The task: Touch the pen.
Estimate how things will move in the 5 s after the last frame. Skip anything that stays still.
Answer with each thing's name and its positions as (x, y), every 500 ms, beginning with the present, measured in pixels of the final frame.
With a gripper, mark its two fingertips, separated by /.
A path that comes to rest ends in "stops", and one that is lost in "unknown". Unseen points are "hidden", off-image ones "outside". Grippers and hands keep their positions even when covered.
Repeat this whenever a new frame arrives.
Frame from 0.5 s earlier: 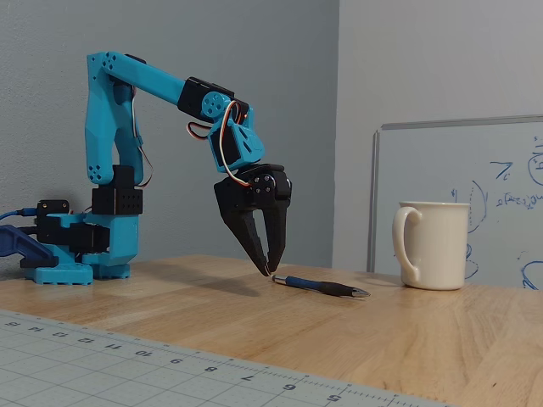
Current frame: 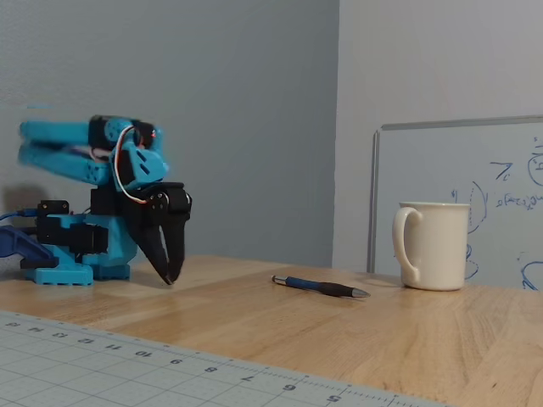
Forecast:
black robot gripper: (170, 283)/(174, 281) (174, 281)/(179, 278) (179, 278)/(183, 275) (181, 277)/(185, 274) (181, 277)/(185, 274) (190, 267)/(195, 263) (214, 240)/(219, 236) (252, 239)/(257, 235) (284, 261)/(289, 257) (296, 274)/(301, 270) (304, 272)/(310, 268)

